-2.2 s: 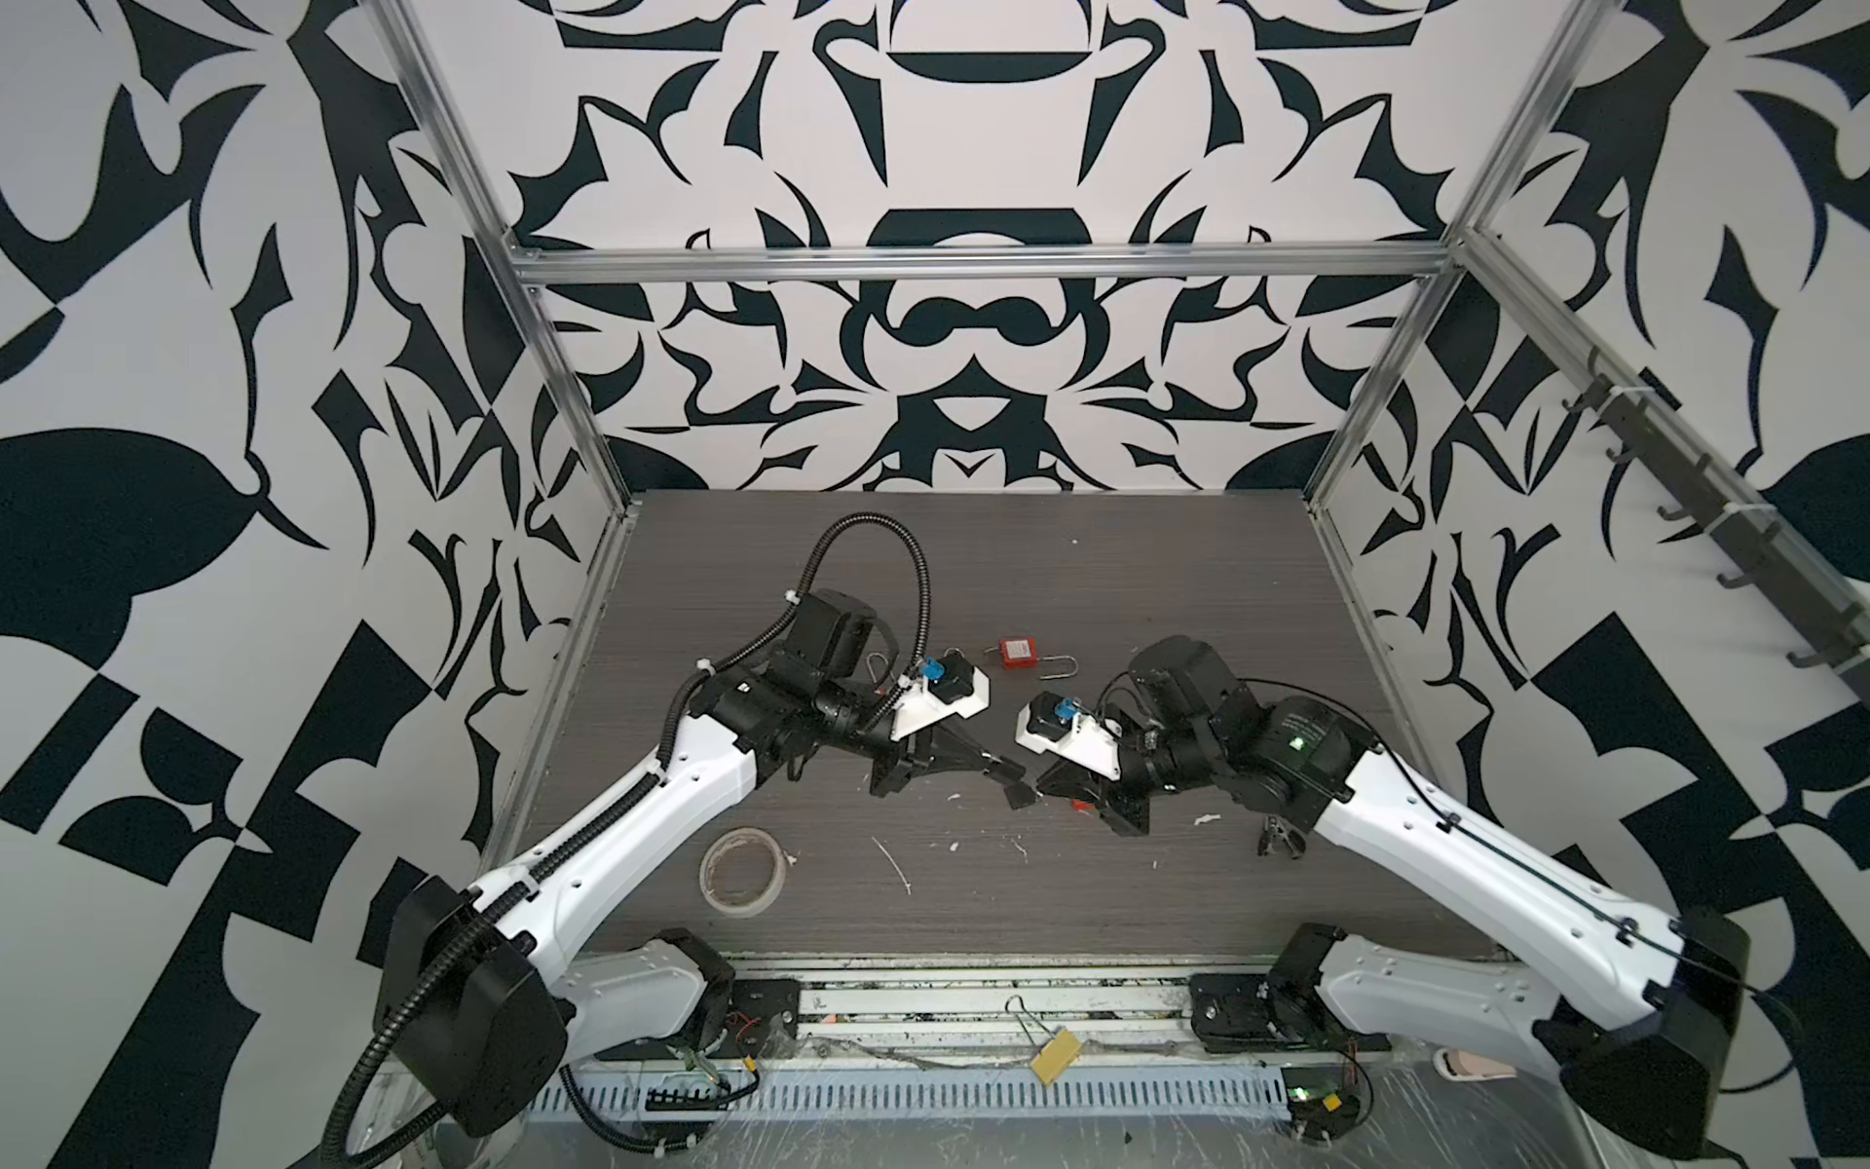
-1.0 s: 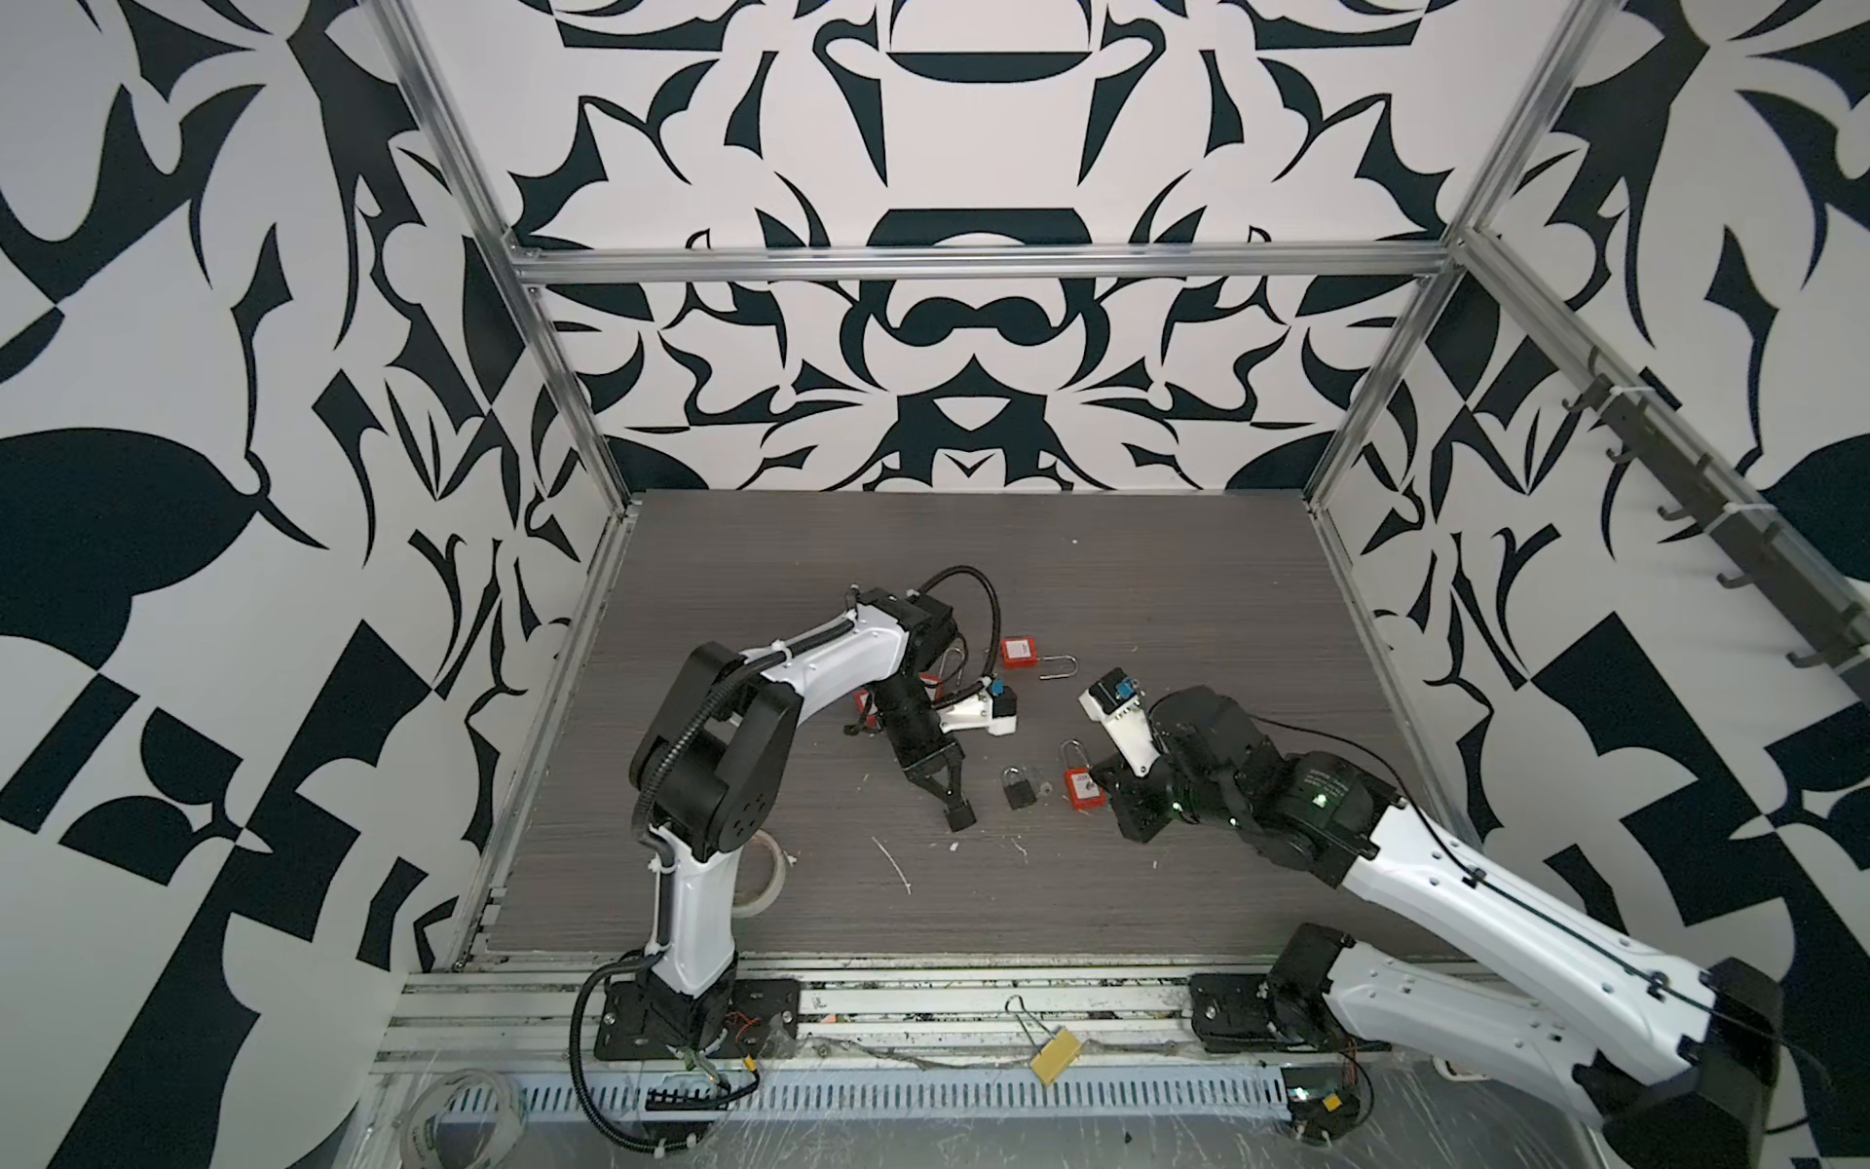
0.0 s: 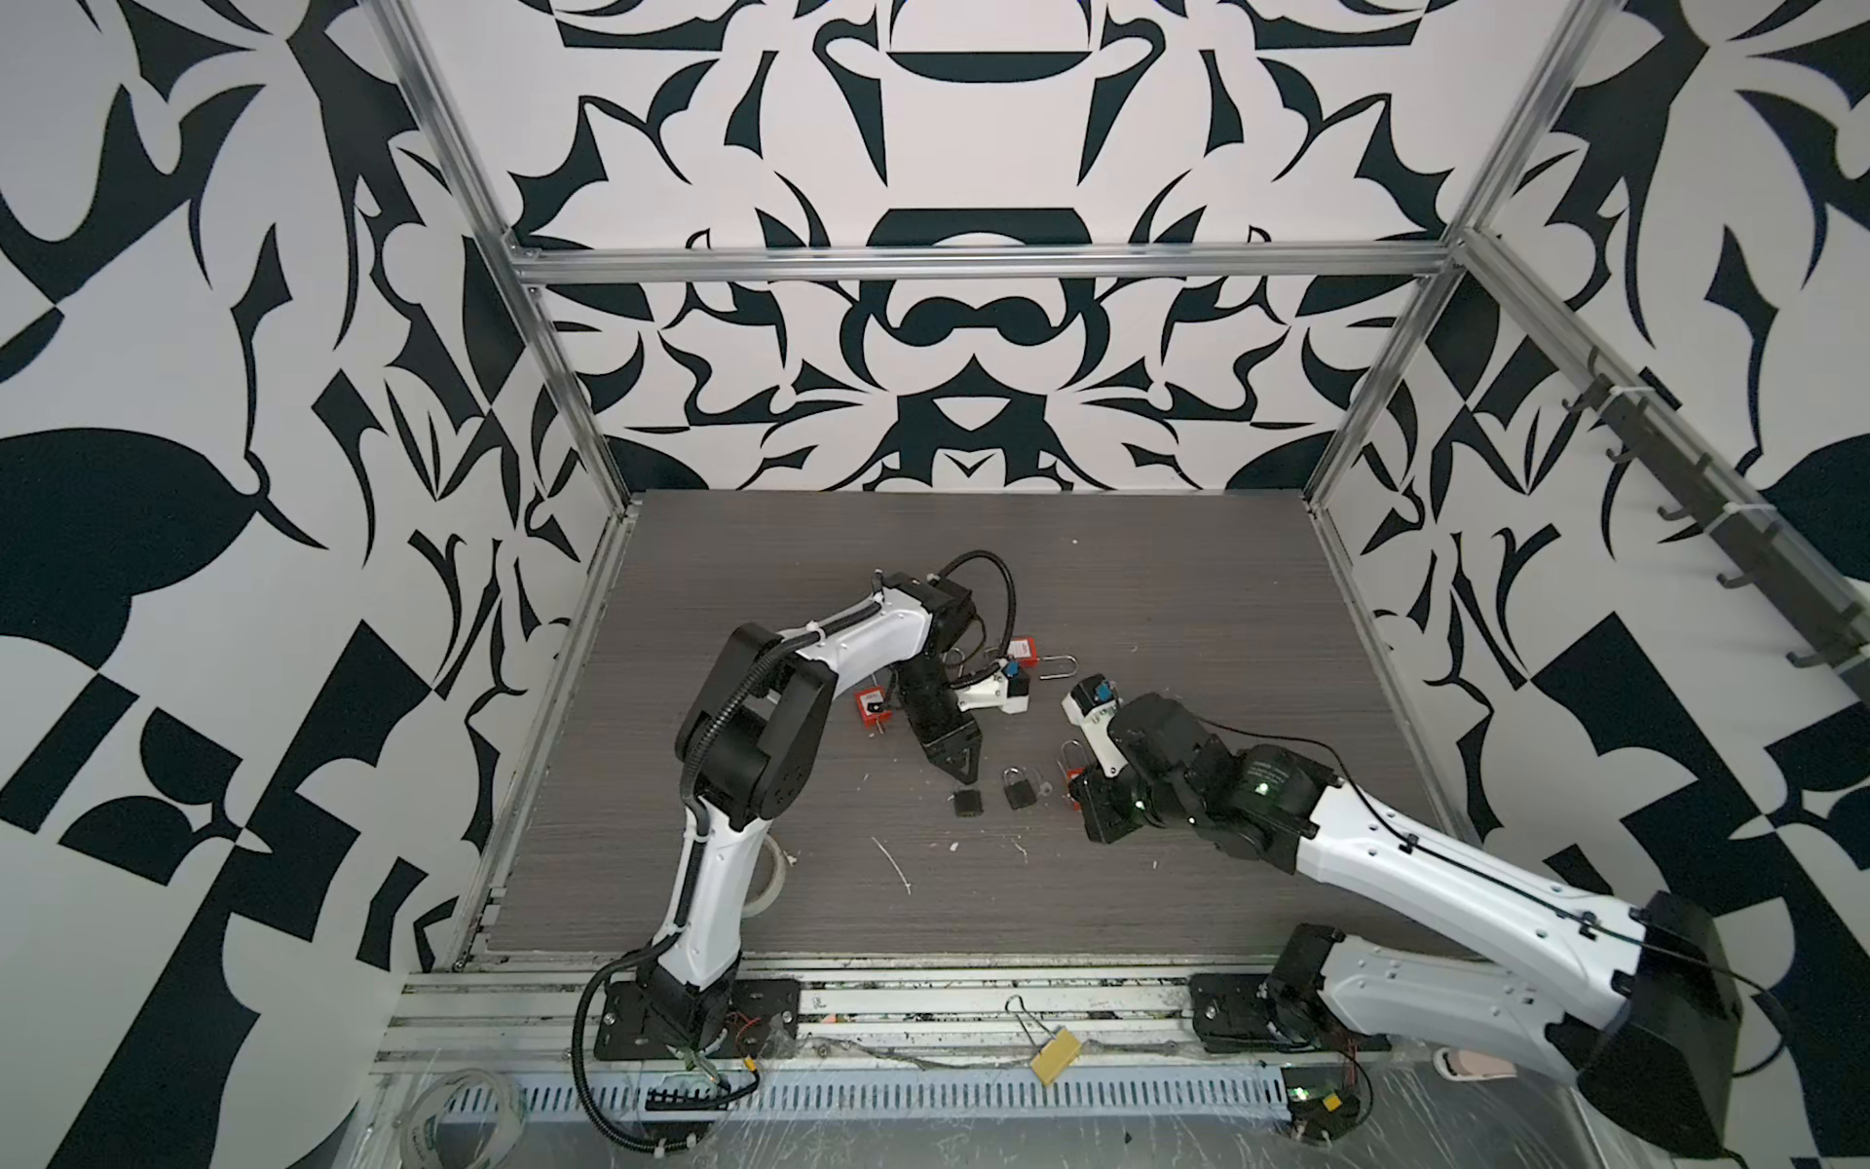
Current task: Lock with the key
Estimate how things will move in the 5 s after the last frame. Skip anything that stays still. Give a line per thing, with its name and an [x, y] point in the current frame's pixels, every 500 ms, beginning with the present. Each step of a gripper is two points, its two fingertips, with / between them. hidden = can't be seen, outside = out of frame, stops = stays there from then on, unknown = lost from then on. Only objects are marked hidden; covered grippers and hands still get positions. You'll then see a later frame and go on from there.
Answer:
robot's left gripper: [962, 767]/[970, 782] [946, 679]/[963, 704] [870, 682]/[903, 711] [845, 672]/[884, 699] [850, 685]/[889, 709] [880, 682]/[915, 704] [893, 664]/[928, 682] stops
robot's right gripper: [1072, 790]/[1072, 790] [1039, 784]/[1039, 784] [1001, 795]/[1001, 795] [989, 802]/[995, 801] [988, 783]/[1010, 779] [1040, 690]/[1079, 686] [1013, 612]/[1054, 614] [1001, 629]/[1033, 628] [1020, 669]/[1049, 661] [1007, 681]/[1045, 678] [1014, 667]/[1053, 670]

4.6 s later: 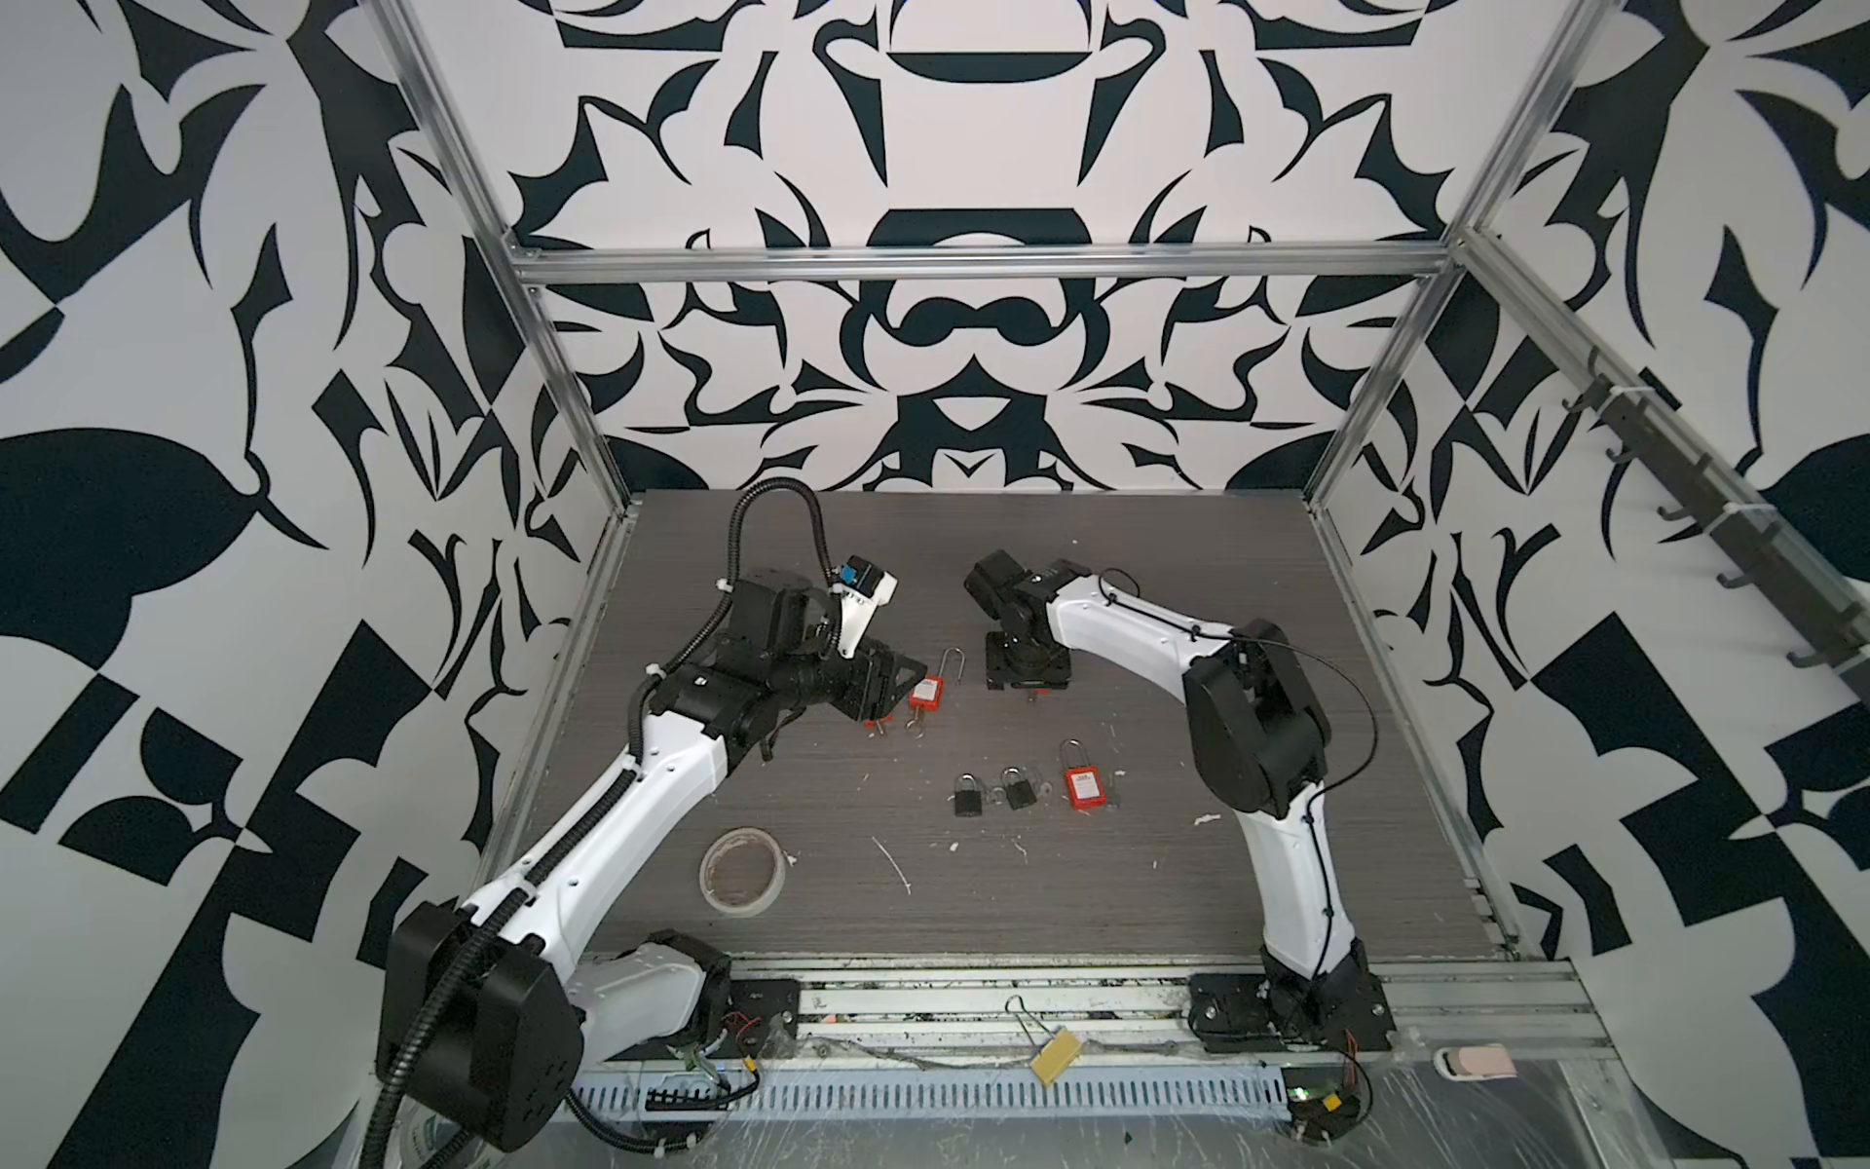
red padlock: [1031, 678] [1036, 678] [1037, 680] [1035, 681] hidden [1049, 716] [1055, 732] [1058, 742] stops
robot's left gripper: [888, 650]/[924, 670] [887, 654]/[923, 674] [888, 654]/[923, 674] [887, 655]/[923, 674] [890, 656]/[926, 676] [927, 671]/[950, 708] [997, 691]/[1002, 732] [1009, 711]/[1012, 729] [1012, 727]/[1013, 737] stops
robot's right gripper: [1004, 680]/[1042, 680] [1018, 662]/[1057, 665] [1025, 662]/[1060, 667] [1021, 669]/[1051, 673] [1024, 675]/[1049, 674] [1045, 726]/[1058, 702] [1061, 760]/[1066, 728] [1066, 772]/[1069, 739] stops

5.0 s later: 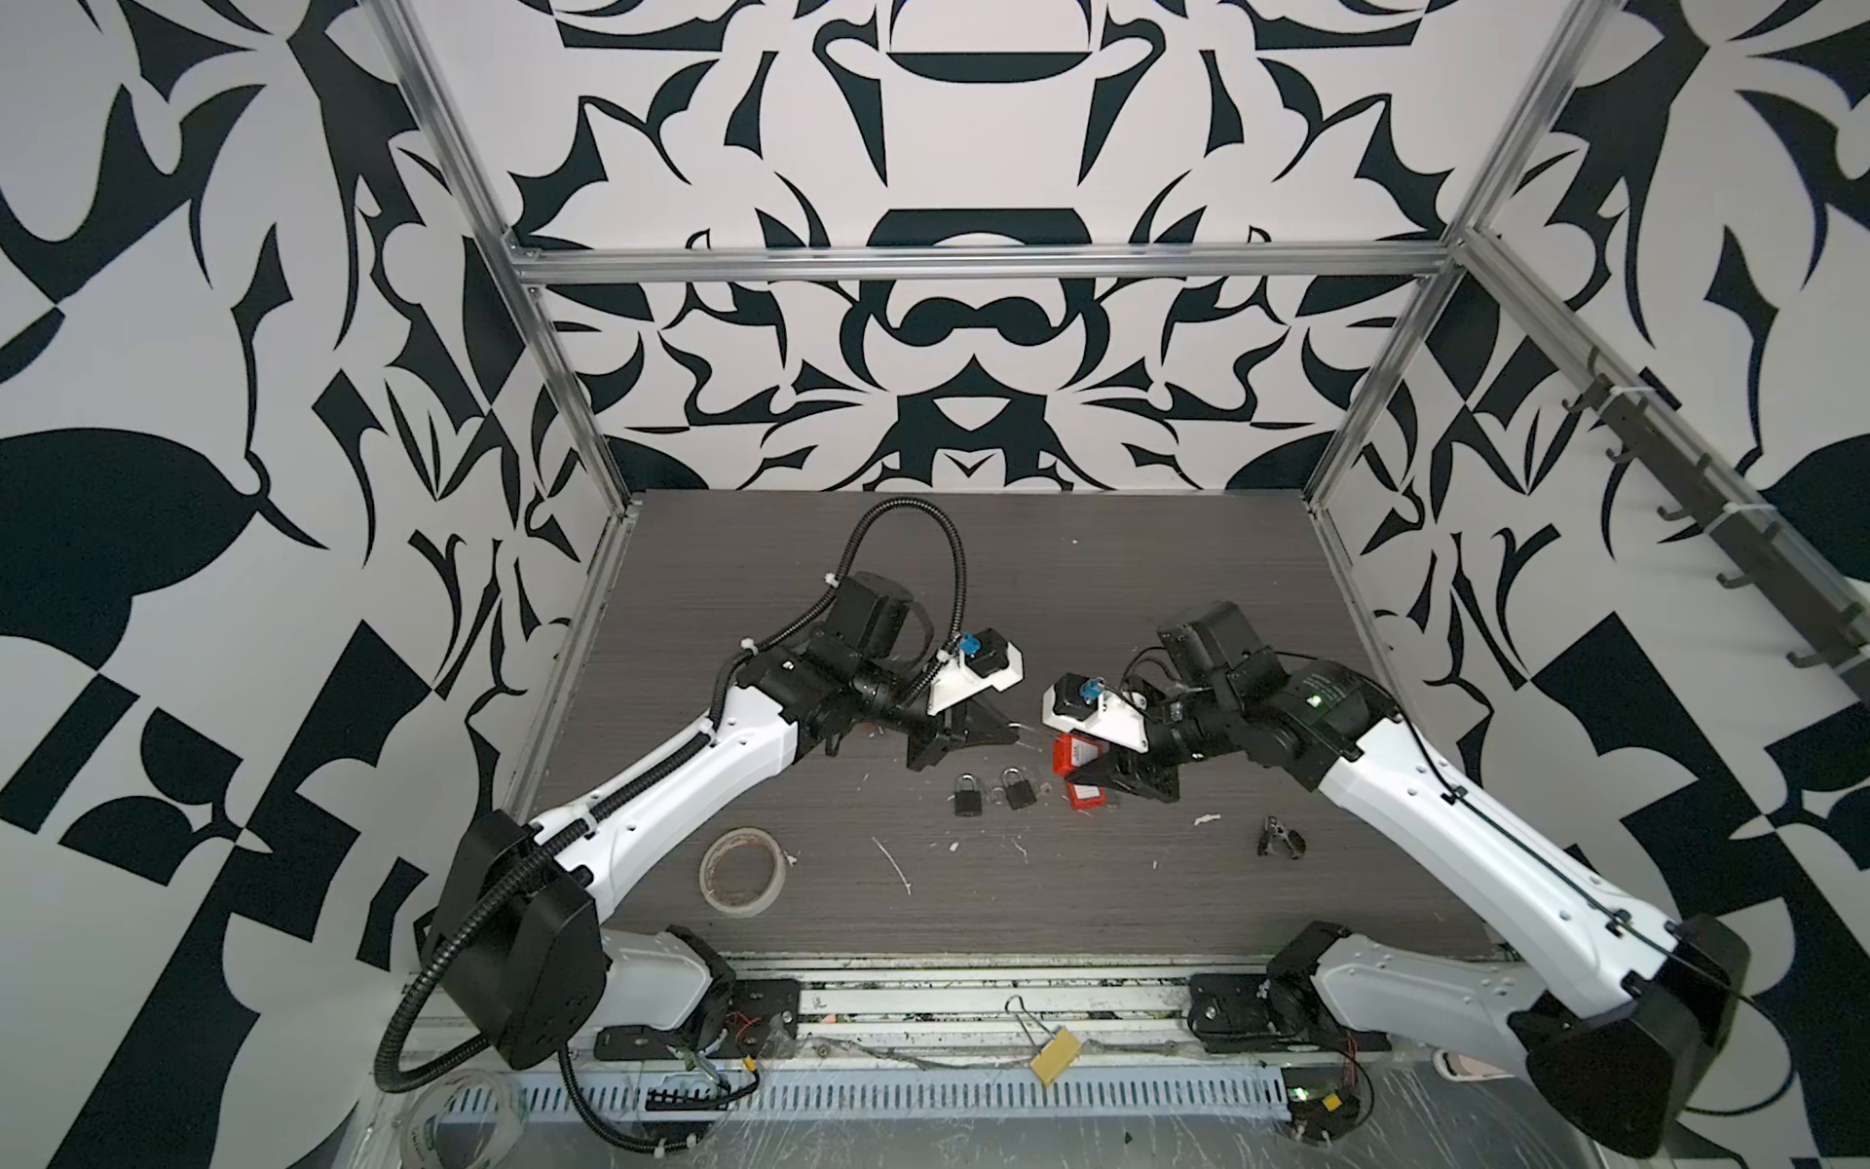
robot's right gripper: [1068, 775]/[1069, 742] [1075, 776]/[1076, 723] [1084, 778]/[1084, 758] [1079, 781]/[1078, 764] [1078, 775]/[1078, 759] [1086, 757]/[1086, 707] [1146, 787]/[1148, 743] [1119, 788]/[1122, 760] [1126, 777]/[1131, 736] [1126, 776]/[1127, 757] [1126, 772]/[1126, 772]

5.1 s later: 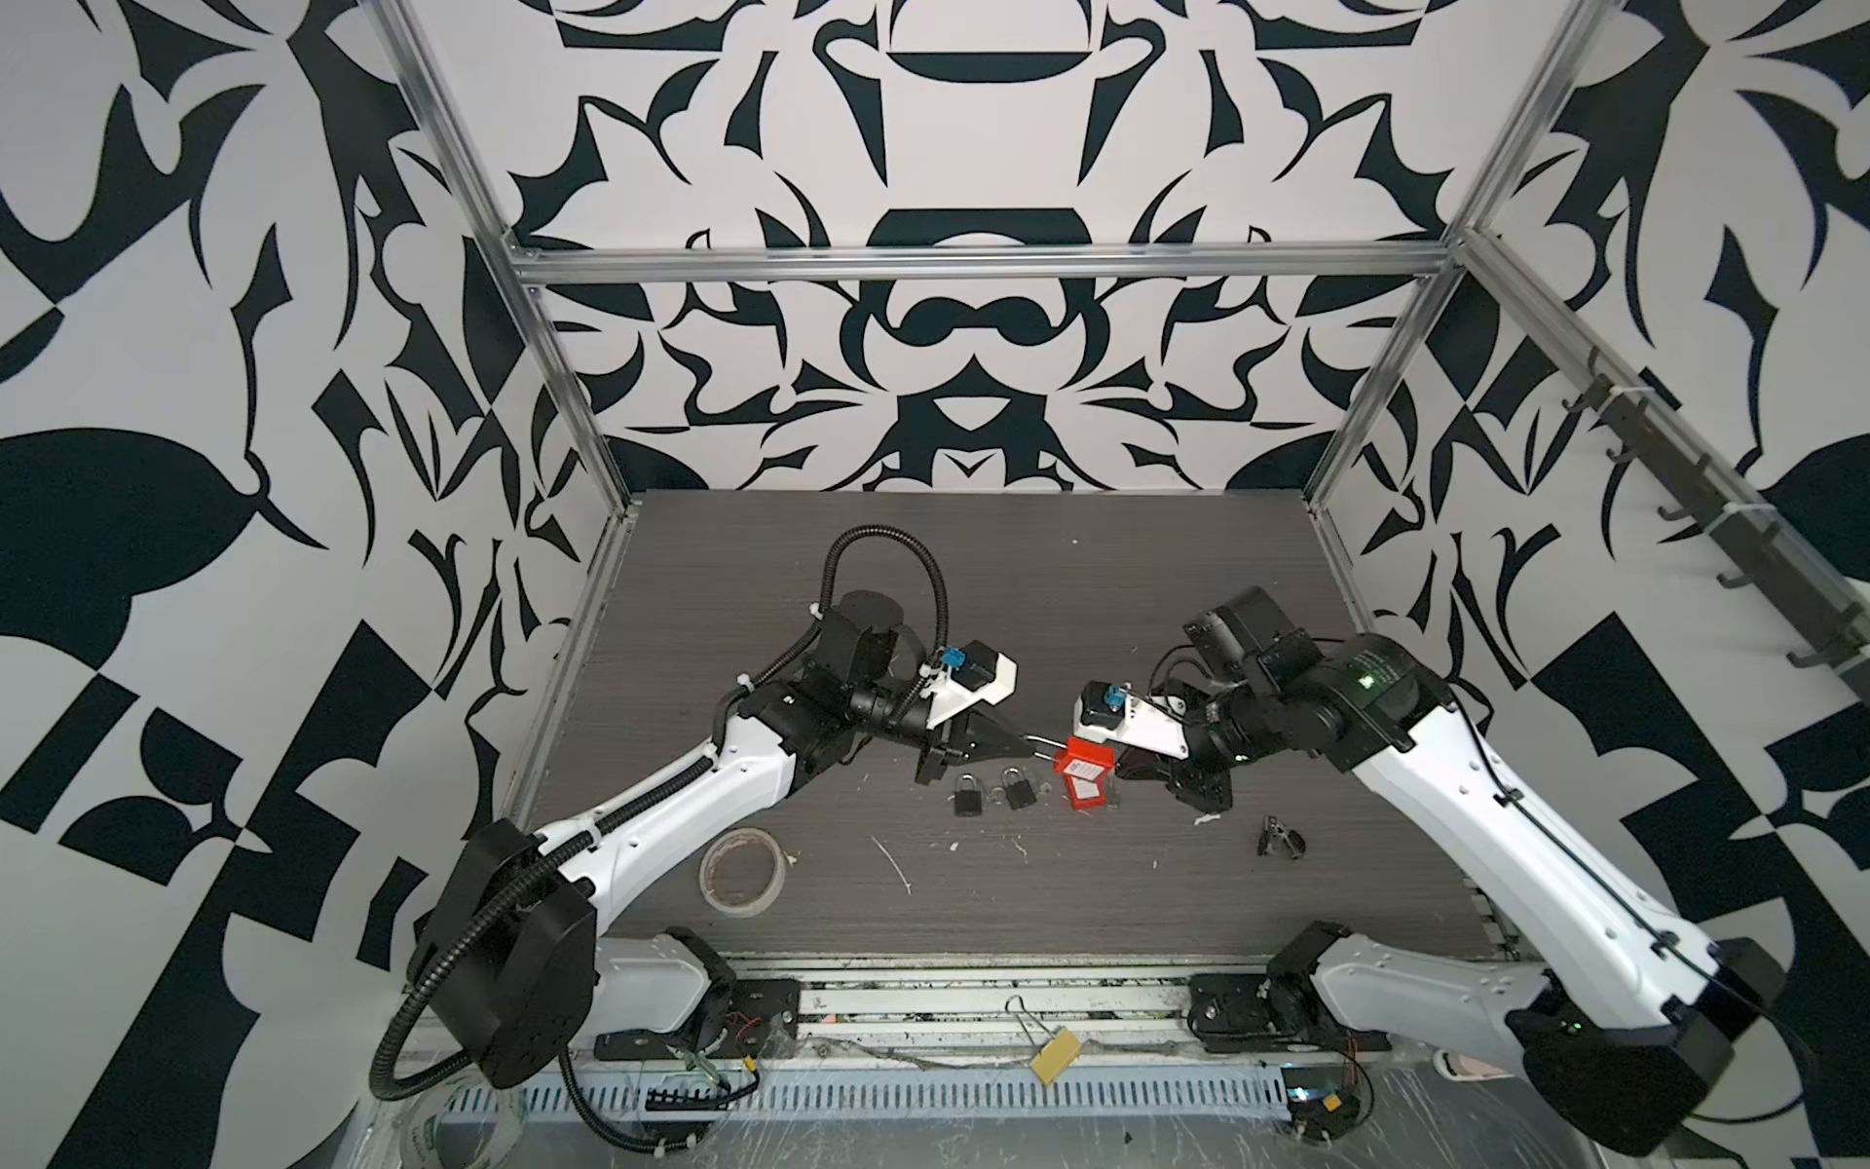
red padlock: [1081, 757] [1055, 728] [1060, 703] [1056, 692] [1042, 702] [1031, 715] [1020, 728] [1010, 741] stops
robot's left gripper: [1032, 743]/[1031, 746] [1012, 721]/[1012, 723] [1042, 651]/[1043, 652] [1038, 662]/[1038, 663] [1024, 679]/[1024, 681] [992, 703]/[992, 705] [989, 706]/[989, 708] [994, 694]/[996, 707] [1009, 620]/[1020, 652] [948, 573]/[984, 618] [892, 603]/[950, 641]
robot's right gripper: [1122, 773]/[1122, 772] [1143, 761]/[1143, 761] [1169, 714]/[1169, 714] [1185, 708]/[1185, 708] [1166, 717]/[1166, 717] [1132, 737]/[1133, 737] [1097, 756]/[1098, 756] [1091, 760]/[1091, 760] [1087, 761]/[1087, 761] [1039, 731]/[1039, 731] [1029, 743]/[1041, 740]

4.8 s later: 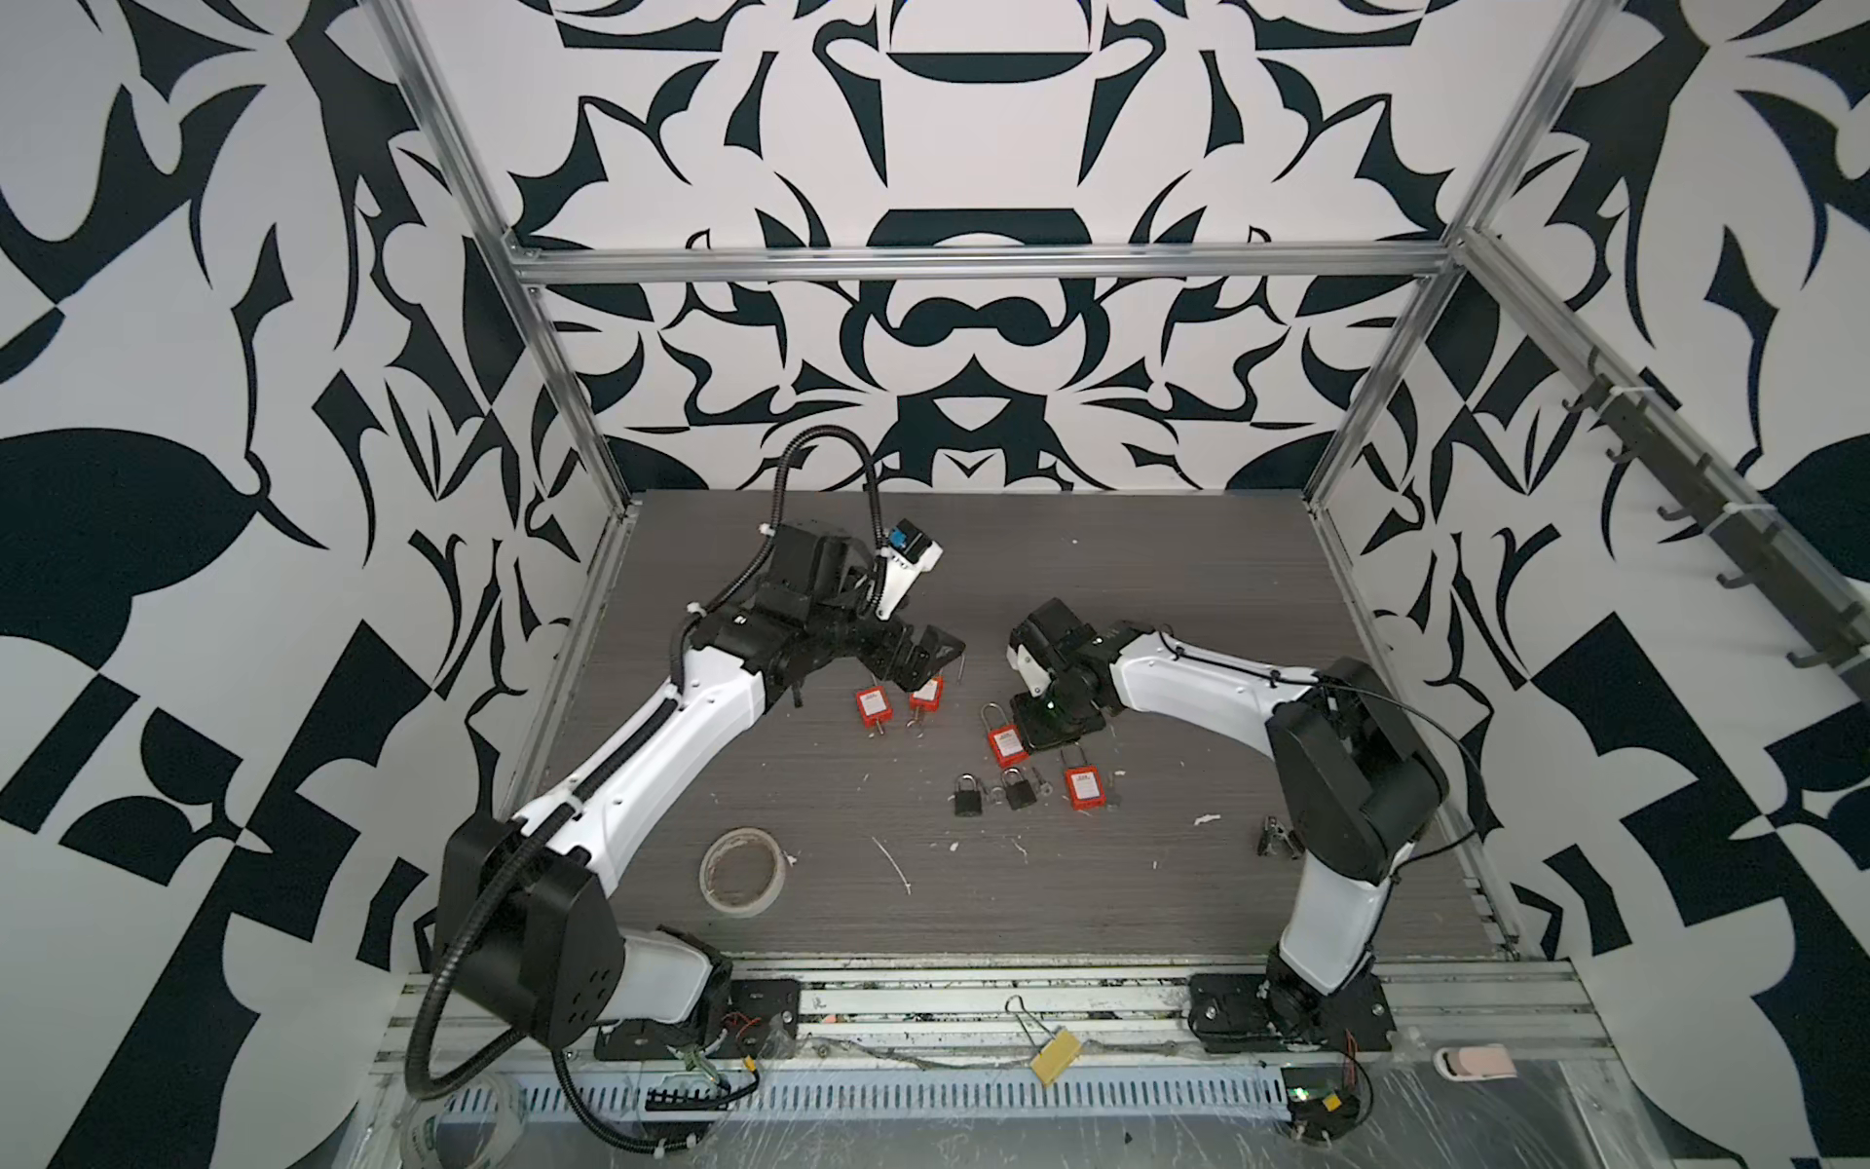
red padlock: [926, 690] [926, 690] [926, 690] [926, 690] [927, 690] [932, 694] [939, 696] [941, 696] [941, 696] [953, 700] [985, 710]
robot's left gripper: [910, 602]/[962, 647] [868, 600]/[933, 625] [829, 617]/[899, 628] [812, 646]/[882, 655] [811, 655]/[881, 667] [816, 665]/[885, 676] [819, 668]/[888, 679] [821, 665]/[890, 676] [824, 666]/[892, 677] [822, 647]/[888, 678] [864, 648]/[900, 703]
robot's right gripper: [1031, 739]/[1031, 739] [1029, 731]/[1060, 723] [963, 669]/[1013, 665] [909, 682]/[964, 680] [902, 684]/[955, 680] [919, 691]/[964, 682] [923, 691]/[960, 681] [922, 691]/[949, 684] [920, 697]/[949, 689] [925, 684]/[947, 670] [988, 731]/[994, 701]

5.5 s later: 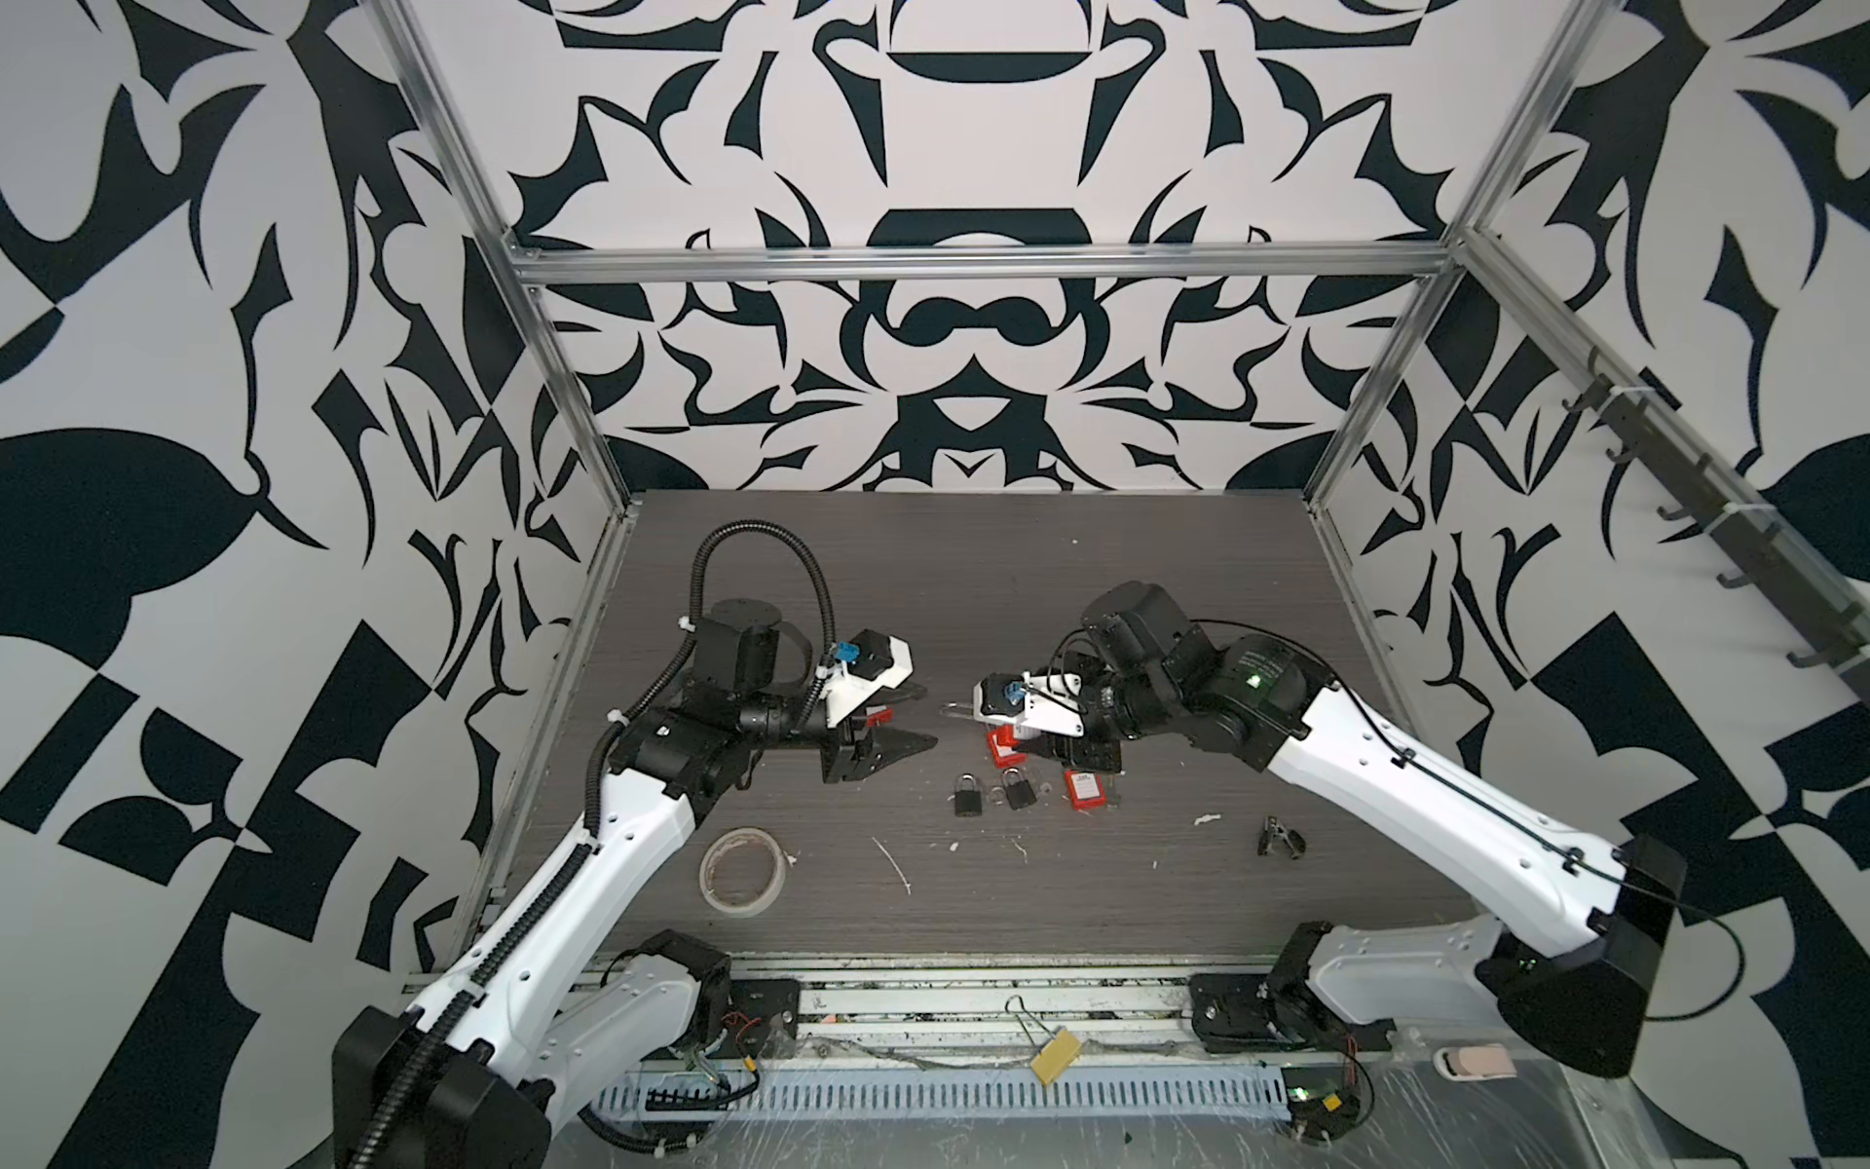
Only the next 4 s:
red padlock: [999, 728] [999, 737] [1004, 743] [1012, 748] stops
robot's left gripper: [926, 694]/[935, 741] [951, 719]/[955, 742] [963, 728]/[964, 731] [966, 746]/[967, 749] [969, 753]/[969, 756] [982, 766]/[982, 769] [998, 762]/[998, 765] [1001, 759]/[1001, 762] [986, 745]/[986, 748]
robot's right gripper: [1016, 746]/[1015, 710] [1015, 754]/[1013, 718] [1018, 758]/[1014, 722] [1024, 769]/[1018, 711] [1033, 779]/[1028, 749] [1042, 786]/[1039, 768] [1040, 776]/[1037, 759] [1031, 780]/[1025, 746] [1093, 773]/[1090, 716]

